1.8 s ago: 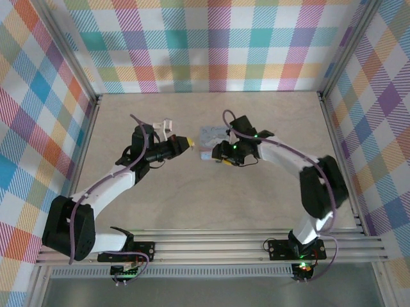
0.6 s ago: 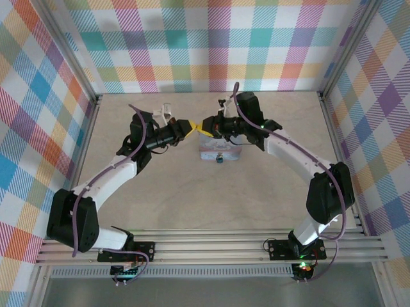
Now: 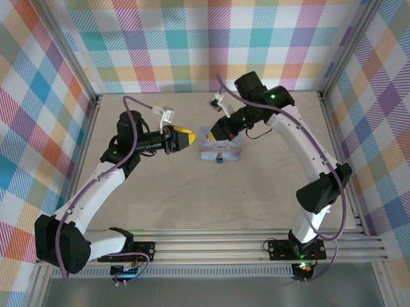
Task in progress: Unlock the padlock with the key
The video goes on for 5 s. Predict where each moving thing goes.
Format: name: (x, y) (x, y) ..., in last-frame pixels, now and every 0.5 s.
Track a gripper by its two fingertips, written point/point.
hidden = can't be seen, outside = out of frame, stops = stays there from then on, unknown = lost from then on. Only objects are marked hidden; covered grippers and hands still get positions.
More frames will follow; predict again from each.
small silver key: (207, 136) (206, 146) (206, 146) (208, 147) (209, 147) (206, 151) (201, 155) (196, 160) (193, 162) (192, 163) (191, 164)
robot's left gripper: (192, 133)/(195, 137) (205, 146)/(206, 150) (205, 146)/(206, 150) (208, 148)/(208, 148) (207, 147)/(208, 147) (198, 155)/(199, 155) (194, 155)/(194, 155) (193, 160)/(193, 160) (191, 163)/(191, 163) (189, 164)/(189, 164) (188, 167)/(188, 167)
robot's right gripper: (210, 137)/(210, 137) (209, 146)/(209, 145) (209, 147)/(209, 147) (210, 148)/(211, 148) (211, 142)/(215, 137) (217, 139)/(226, 140) (217, 159)/(227, 161) (216, 164)/(227, 165) (217, 159)/(227, 160) (218, 158)/(225, 158) (222, 158)/(226, 158)

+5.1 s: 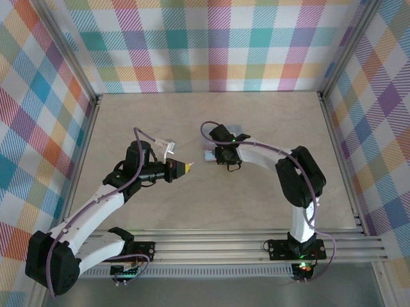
small silver key: (191, 164) (199, 165) (212, 160) (219, 157) (220, 156) (221, 155) stops
light blue tin box: (223, 143) (244, 149) (239, 149) (234, 147) stops
robot's left gripper: (189, 166)/(189, 166) (197, 167)/(197, 167) (213, 162)/(213, 162) (217, 159)/(217, 159) (218, 158)/(219, 158) (219, 157)/(219, 157) (220, 157)/(221, 157) (221, 157)/(221, 157) (220, 158)/(220, 158) (221, 157)/(221, 157) (222, 156)/(222, 156)
robot's right gripper: (224, 158)/(228, 158) (240, 165)/(244, 167) (233, 155)/(236, 158) (229, 152)/(232, 155) (227, 148)/(230, 151) stops

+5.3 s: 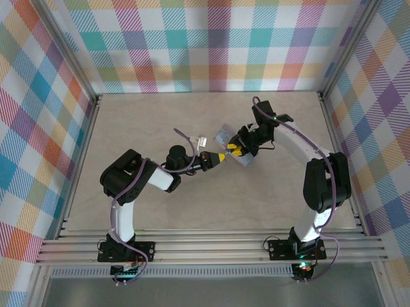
light blue tin box: (234, 145) (235, 146) (236, 144) (236, 143) (236, 143) (238, 142) (239, 141) (239, 140) (239, 138) (236, 141) (236, 143)

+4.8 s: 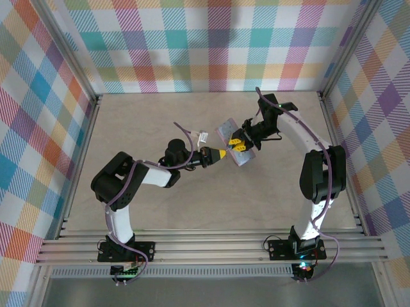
small silver key: (227, 150) (225, 152) (225, 153) (224, 153) (223, 152) (219, 155) (220, 154) (221, 155) (222, 154) (223, 153) (225, 149)
light blue tin box: (236, 142) (235, 145) (234, 146) (232, 147) (231, 148) (231, 149) (231, 148) (231, 148) (231, 148) (231, 147) (233, 143)
robot's left gripper: (224, 151)/(224, 151) (223, 154)/(223, 154) (222, 155)/(222, 155) (221, 155)/(221, 155) (220, 155)/(220, 155) (216, 157)/(216, 157) (218, 156)/(218, 156) (219, 156)/(219, 156) (219, 156)/(219, 156) (219, 155)/(219, 155) (223, 152)/(223, 152)

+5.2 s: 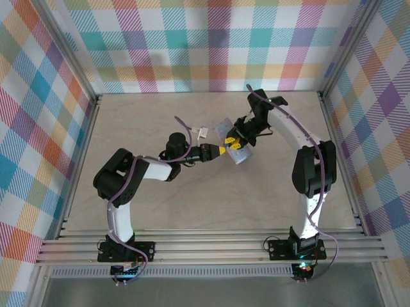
small silver key: (226, 148) (227, 157) (227, 161) (227, 165) (227, 169) (227, 171) stops
small blue padlock: (231, 145) (231, 153) (231, 157) (231, 160) (230, 164) (230, 166) (229, 169) stops
light blue tin box: (233, 141) (231, 148) (232, 150) (232, 152) (233, 153) (233, 151) (234, 151) stops
robot's left gripper: (224, 149)/(224, 149) (226, 160)/(226, 160) (229, 168)/(229, 168) (228, 169)/(229, 169) (227, 172)/(228, 172) (227, 174)/(227, 174) (226, 175)/(226, 175) (226, 176)/(226, 176) stops
robot's right gripper: (226, 144)/(229, 147) (226, 153)/(229, 155) (228, 162)/(232, 164) (228, 164)/(232, 166) (222, 163)/(231, 169) (222, 164)/(232, 170) (224, 165)/(235, 172) (226, 169)/(235, 176) (226, 167)/(233, 172) (229, 170)/(233, 173) (231, 171)/(232, 172)

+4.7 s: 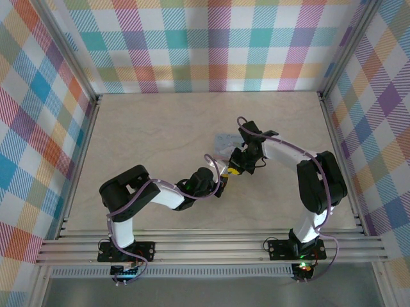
small silver key: (228, 173) (229, 172) (231, 171) (236, 168) (240, 162) (212, 155) (181, 152) (179, 156) (177, 159) stops
small blue padlock: (231, 170) (233, 169) (234, 167) (239, 163) (242, 157) (215, 151) (185, 147) (182, 150) (179, 153) stops
robot's left gripper: (227, 176)/(227, 176) (220, 169)/(230, 175) (196, 157)/(216, 164) (184, 156)/(205, 162) (175, 149)/(197, 155) (145, 149)/(169, 148) (126, 160)/(152, 158) (122, 164)/(147, 158) (116, 159)/(139, 151) (130, 154)/(153, 152) (128, 154)/(149, 151)
robot's right gripper: (230, 171)/(231, 171) (232, 171)/(233, 172) (232, 164)/(233, 165) (240, 164)/(240, 165) (244, 160)/(245, 161) (210, 132)/(211, 133) (177, 152)/(179, 153) (176, 143)/(194, 146) (237, 122)/(262, 118) (275, 154)/(298, 155) (277, 150)/(298, 153)

